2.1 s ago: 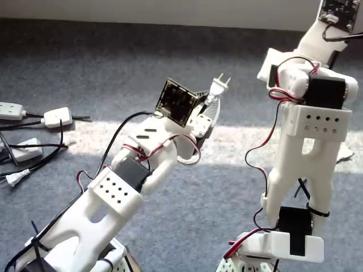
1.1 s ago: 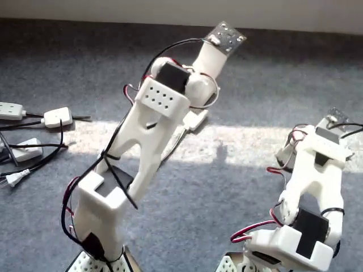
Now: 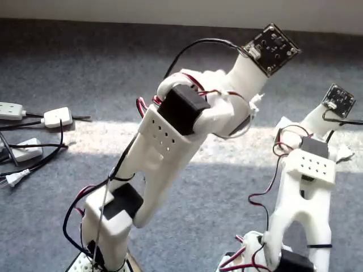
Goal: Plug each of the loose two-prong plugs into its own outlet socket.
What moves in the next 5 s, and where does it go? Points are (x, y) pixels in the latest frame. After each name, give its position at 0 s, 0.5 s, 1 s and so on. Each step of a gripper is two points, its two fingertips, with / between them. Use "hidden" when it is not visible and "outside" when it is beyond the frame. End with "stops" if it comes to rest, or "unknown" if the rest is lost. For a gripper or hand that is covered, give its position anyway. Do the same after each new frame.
white two-prong plug with black cord: (254, 103) (236, 122) (221, 137) hidden hidden (196, 189) hidden hidden (226, 172) (225, 170) (223, 167)
left gripper: (241, 102)/(252, 111) (226, 122)/(234, 130) (209, 147)/(216, 154) (189, 186)/(195, 193) (185, 190)/(193, 199) (188, 186)/(196, 194) (187, 188)/(195, 196) (186, 191)/(193, 198) (213, 174)/(218, 184) (224, 163)/(228, 177) (224, 158)/(228, 174)
right gripper: (289, 135)/(294, 136) (268, 121)/(272, 122) (250, 115)/(254, 115) (244, 134)/(247, 134) (245, 137)/(248, 137) (245, 137)/(248, 137) (243, 138)/(246, 138) (241, 139)/(244, 139) (241, 138)/(244, 138) (241, 133)/(244, 133) (242, 127)/(244, 127)

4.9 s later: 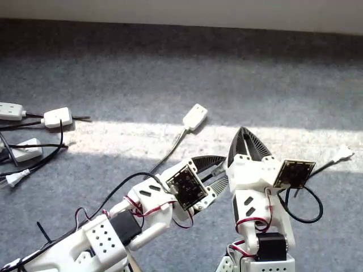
white two-prong plug with black cord: (223, 168) (219, 164) (220, 169) (221, 175) (223, 179) (221, 177) (211, 163) (201, 150) (208, 130) hidden hidden
left gripper: (226, 158)/(229, 176) (218, 156)/(226, 169) (220, 161)/(227, 174) (222, 166)/(228, 180) (223, 171)/(229, 184) (221, 170)/(227, 183) (210, 156)/(218, 169) (199, 143)/(209, 154) (202, 125)/(213, 134) (203, 110)/(213, 116) (194, 105)/(203, 111)
right gripper: (241, 127)/(244, 127) (243, 125)/(246, 125) (240, 120)/(243, 120) (237, 115)/(240, 115) (236, 113)/(239, 113) (244, 126)/(248, 126) (250, 130)/(259, 133) (256, 134)/(269, 139) (250, 145)/(263, 150) (246, 149)/(260, 154) (244, 149)/(258, 154)

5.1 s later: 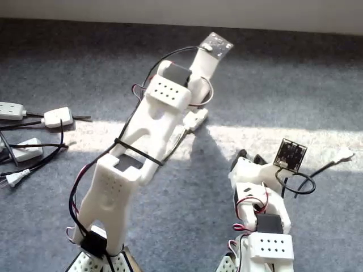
white outlet socket with black cord: (195, 117) (195, 117) (195, 117) (195, 117) (195, 118) (195, 119) (192, 122) (188, 127) (187, 129) (184, 132) (175, 146)
left gripper: (192, 104)/(201, 109) (195, 107)/(203, 112) (196, 109)/(204, 114) (196, 109)/(204, 114) (196, 110)/(204, 115) (195, 111)/(204, 116) (193, 114)/(201, 119) (188, 118)/(197, 124) (187, 120)/(195, 125) (184, 123)/(193, 128) (175, 137)/(184, 142)

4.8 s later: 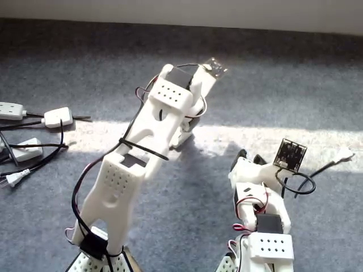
white outlet socket with black cord: (181, 136) (166, 162) (169, 158) (170, 155) (164, 158) (162, 159) (159, 160) (153, 162) (153, 162) (153, 162) hidden
left gripper: (181, 127)/(189, 132) (166, 152)/(175, 157) (171, 148)/(180, 154) (173, 145)/(182, 150) (165, 147)/(173, 152) (163, 149)/(171, 154) (160, 150)/(168, 155) (148, 154)/(158, 159) (143, 162)/(158, 170) (143, 158)/(159, 167) (147, 131)/(163, 140)
right gripper: (244, 149)/(258, 154) (244, 148)/(258, 153) (244, 148)/(258, 153) (234, 152)/(249, 155) (215, 160)/(231, 160) stops

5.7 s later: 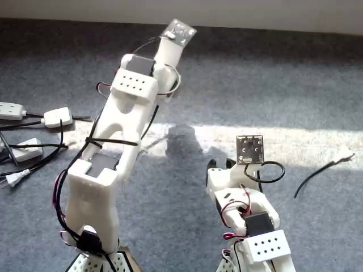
white two-prong plug with black cord: hidden hidden (173, 50) (184, 73) stops
white outlet socket with black cord: hidden hidden (171, 52) (175, 62) stops
left gripper: (153, 94)/(169, 101) (157, 61)/(172, 68) (136, 27)/(166, 32) (75, 37)/(108, 34) (0, 97)/(16, 85) (0, 116)/(19, 107) (5, 113)/(28, 103) outside outside outside outside

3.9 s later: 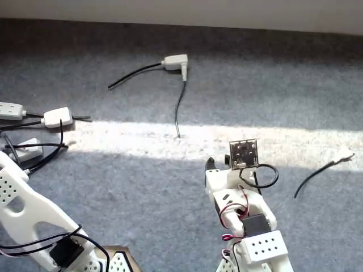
white outlet socket with black cord: hidden hidden hidden hidden (165, 110) (178, 126) (201, 158) (200, 148) (201, 146) (202, 150) (204, 152)
left gripper: outside outside outside outside (157, 110)/(174, 114) (180, 136)/(195, 145) (193, 151)/(205, 162) (195, 144)/(207, 156) (194, 143)/(205, 155) (191, 139)/(205, 152) (188, 127)/(209, 141)
right gripper: (210, 158)/(226, 155) (210, 158)/(226, 155) (210, 158)/(226, 155) (218, 154)/(234, 152) (225, 151)/(241, 150) (241, 147)/(256, 150) (246, 144)/(260, 148) stops

